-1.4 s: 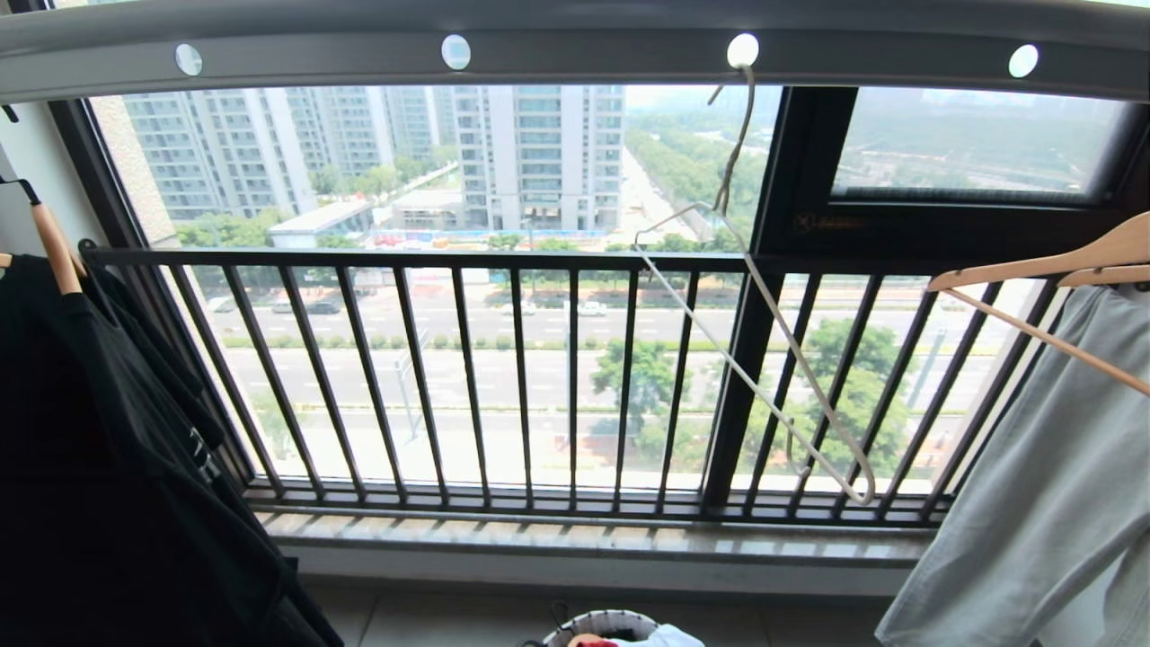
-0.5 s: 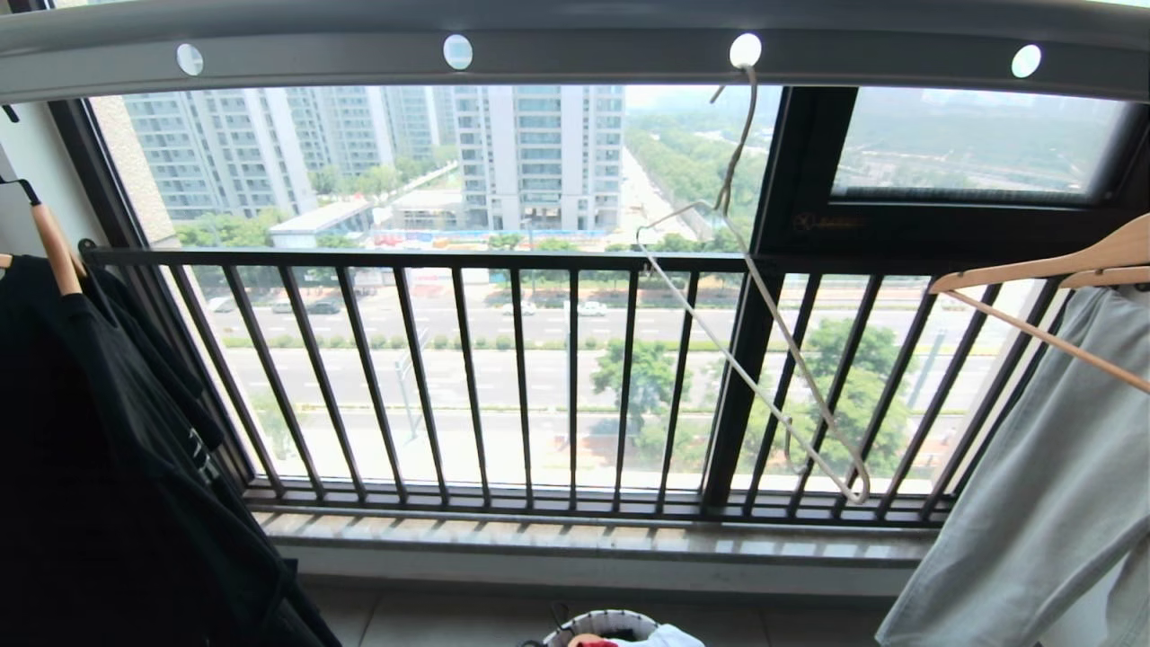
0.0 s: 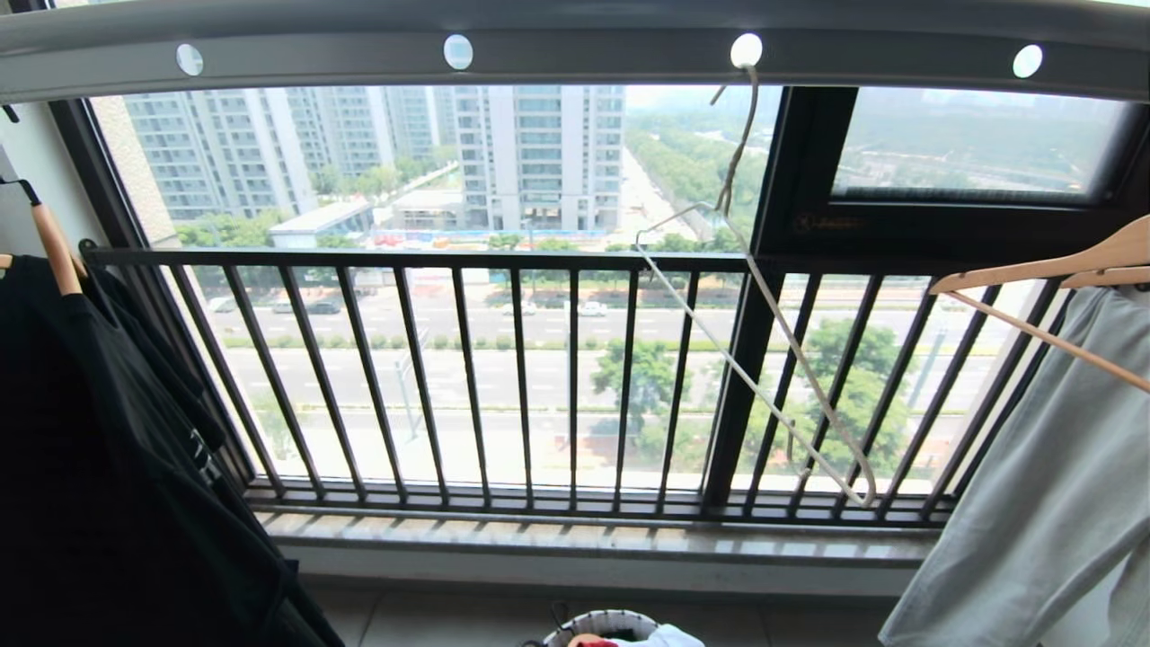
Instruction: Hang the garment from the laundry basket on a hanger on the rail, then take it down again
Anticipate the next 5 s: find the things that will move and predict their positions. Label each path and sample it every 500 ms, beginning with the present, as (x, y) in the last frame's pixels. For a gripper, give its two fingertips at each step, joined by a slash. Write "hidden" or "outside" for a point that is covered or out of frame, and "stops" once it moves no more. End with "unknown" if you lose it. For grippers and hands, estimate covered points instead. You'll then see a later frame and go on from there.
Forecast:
robot's right gripper: outside outside outside (1017, 224)/(1018, 224) (846, 229)/(886, 231) (742, 227)/(832, 223) (706, 232)/(818, 217) (675, 249)/(789, 228) (685, 260)/(796, 241) stops

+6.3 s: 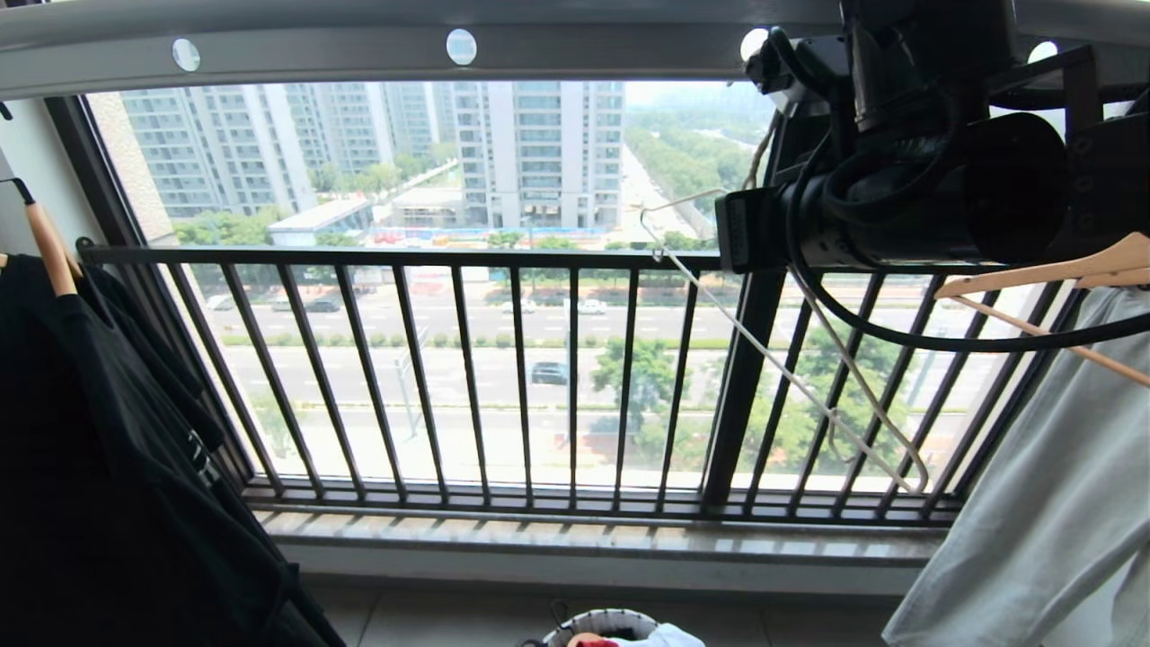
beige wire hanger: (778, 288) (797, 279) (816, 267) (838, 273) (872, 310) (905, 346) (905, 393) (863, 446) (839, 489) (831, 523) (842, 516)
robot's right gripper: (731, 231)/(736, 230) (744, 219)/(750, 219) (760, 201)/(765, 201) (775, 185)/(781, 185) (804, 174)/(810, 174) (854, 260)/(860, 259) (831, 340)/(835, 338) (787, 399)/(790, 395) (769, 460)/(771, 455) (772, 502)/(772, 496) (779, 492)/(779, 486)

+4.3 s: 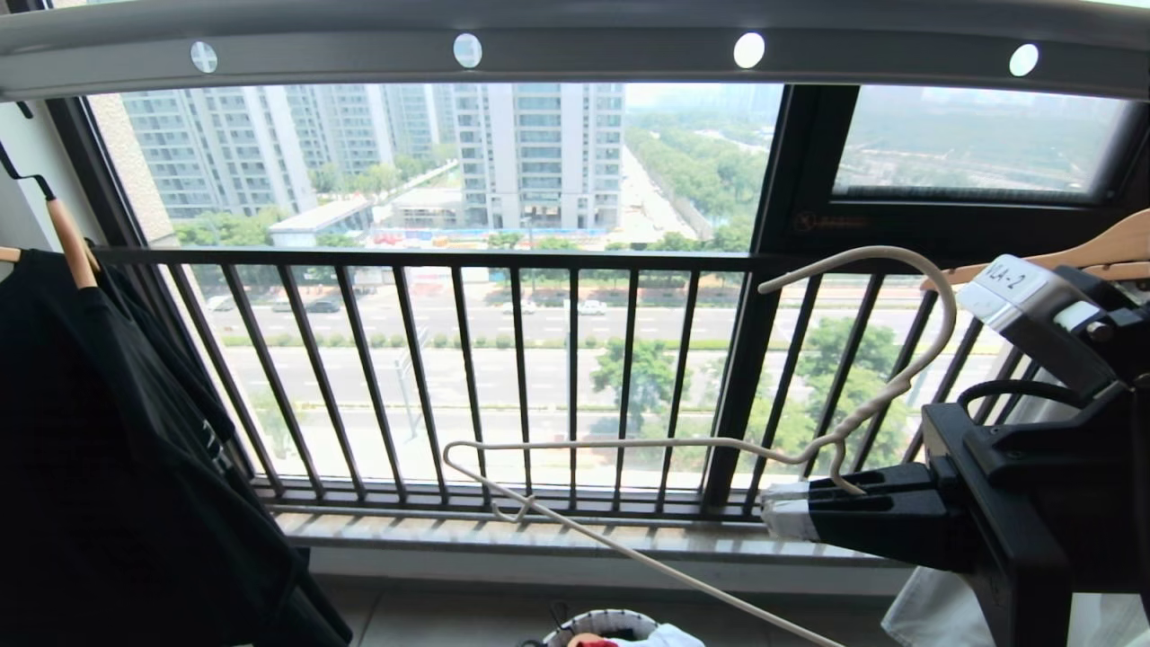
beige wire hanger: (827, 525) (840, 518) (845, 513) (850, 509) (859, 506) (865, 501) (868, 500) (868, 500) (870, 498) (871, 494) (877, 479)
red shirt with white lettering: (598, 643) (598, 643) (598, 643) (598, 642) (595, 639) (590, 634) (588, 626) (589, 617) (595, 606) (598, 592) (600, 588)
robot's right gripper: (767, 503)/(768, 497) (777, 496)/(777, 489) (780, 488)/(781, 482) (784, 485)/(785, 479) (792, 480)/(792, 474) (797, 478)/(797, 472) (799, 476)/(799, 470) (799, 476)/(800, 470) (799, 475)/(800, 469) (801, 474)/(802, 468) (804, 465)/(804, 459)

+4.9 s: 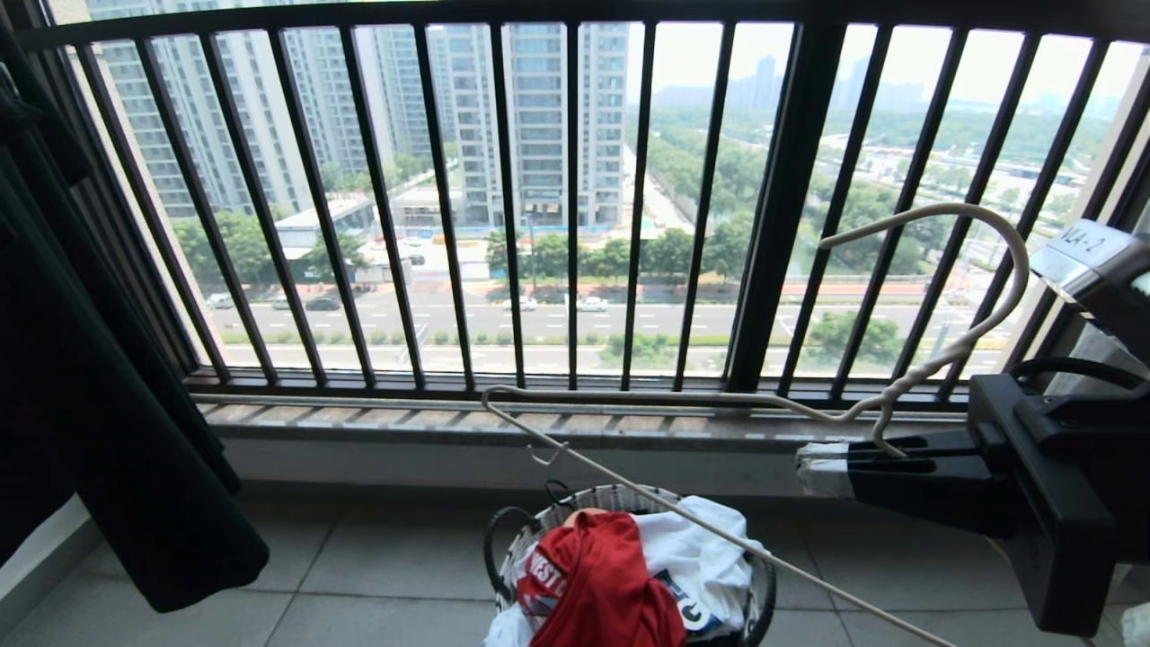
beige wire hanger: (875, 482) (890, 464) (909, 447) (930, 429) (939, 420) (942, 415) (945, 406) (945, 406) (948, 393) (957, 377) (972, 355)
red shirt with white lettering: (600, 588) (600, 588) (600, 588) (601, 586) (602, 576) (604, 566) (605, 557) (606, 548) stops
robot's right gripper: (803, 464)/(804, 458) (817, 445)/(817, 440) (833, 438)/(833, 432) (860, 416)/(860, 411) (870, 410)/(870, 405) (872, 410)/(872, 405) (874, 401)/(874, 395) (877, 401)/(876, 396) (874, 392)/(874, 386) (888, 366)/(889, 362) (904, 340)/(905, 336)

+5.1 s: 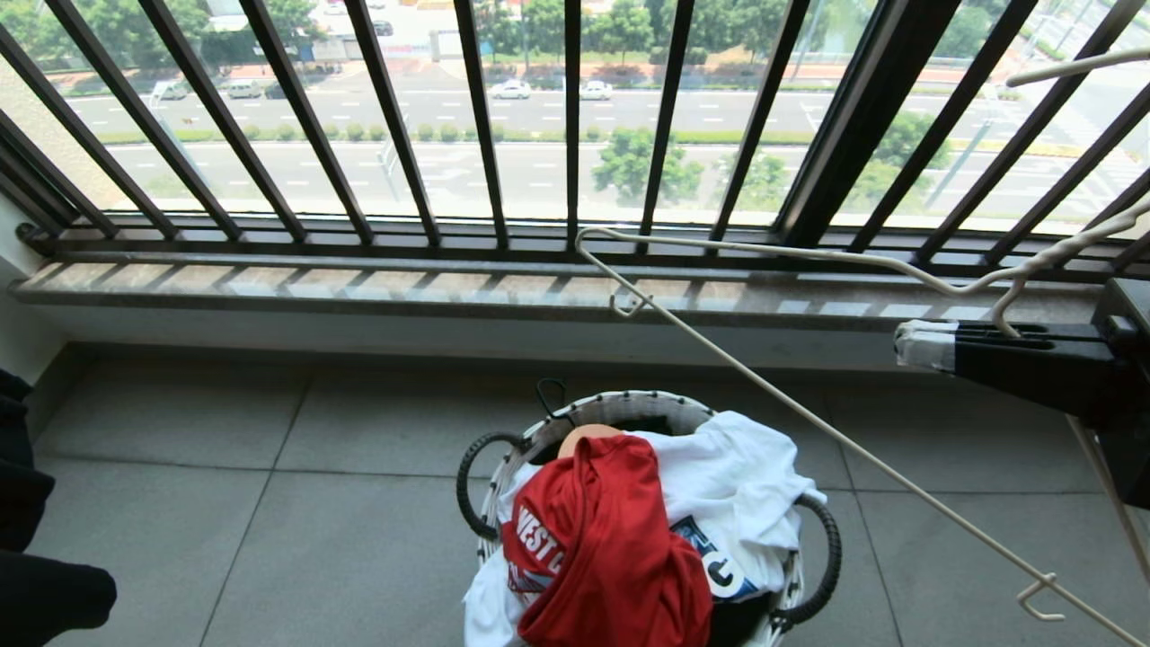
beige wire hanger: (974, 352) (966, 351) (961, 342) (965, 338) (978, 332) (981, 329) (976, 332) (976, 330) (983, 323) (990, 314) (979, 317)
robot's left gripper: outside (360, 607)/(362, 609) (521, 629)/(544, 643) (536, 590)/(592, 623) (553, 577)/(619, 615) (576, 593)/(592, 603) (584, 574)/(587, 575) (537, 493)/(540, 494) (522, 454)/(526, 454) (649, 540)/(653, 541) outside
robot's right gripper: (906, 339)/(907, 335) (899, 336)/(900, 332) (892, 322)/(893, 318) (899, 318)/(900, 315) (912, 313)/(913, 309) (915, 311)/(916, 307) (910, 313)/(911, 309) (908, 310)/(909, 306) (917, 300)/(919, 297) (929, 286)/(931, 283) (913, 292)/(915, 289)

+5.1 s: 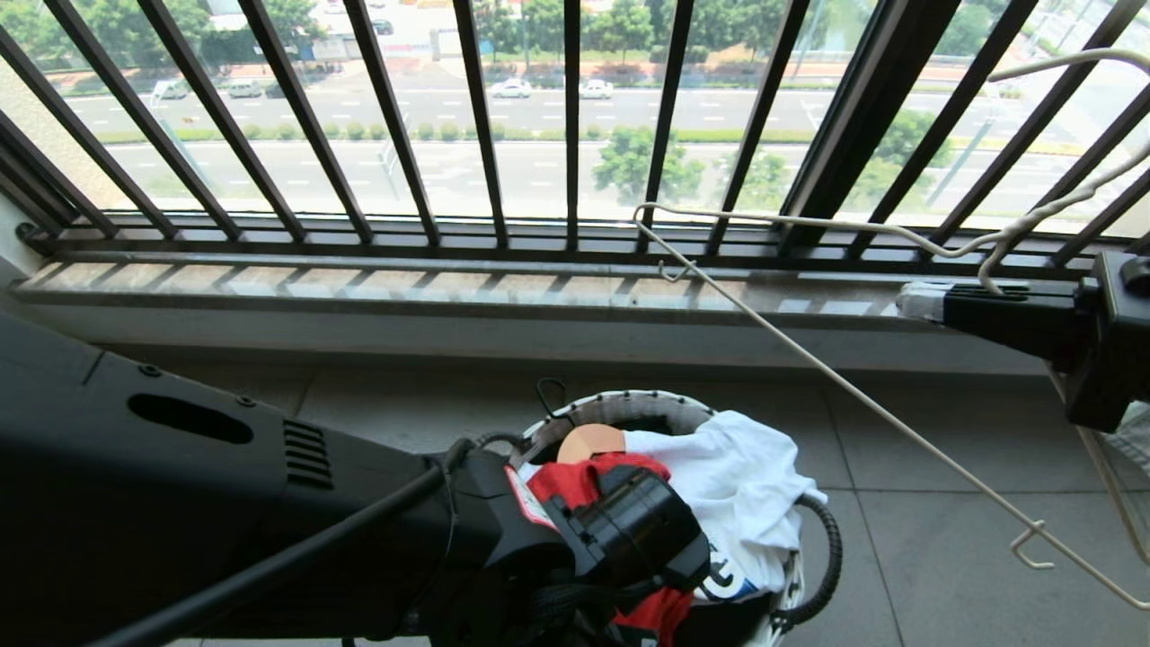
beige wire hanger: (972, 320) (941, 327) (929, 328) (923, 327) (917, 330) (905, 337) (901, 338) (912, 333) stops
robot's left gripper: outside outside outside (484, 570)/(553, 581) (519, 513)/(522, 515) (540, 471)/(554, 496) (557, 437)/(583, 489) (571, 443)/(602, 506) (586, 451)/(623, 519) (595, 430)/(642, 489) (584, 443)/(629, 506)
robot's right gripper: (907, 296)/(909, 293) (886, 307)/(888, 305) (886, 300)/(888, 298) (876, 306)/(879, 304) (872, 308)/(874, 306) (858, 316)/(861, 314) (856, 317)/(858, 315) (863, 311)/(865, 309) stops

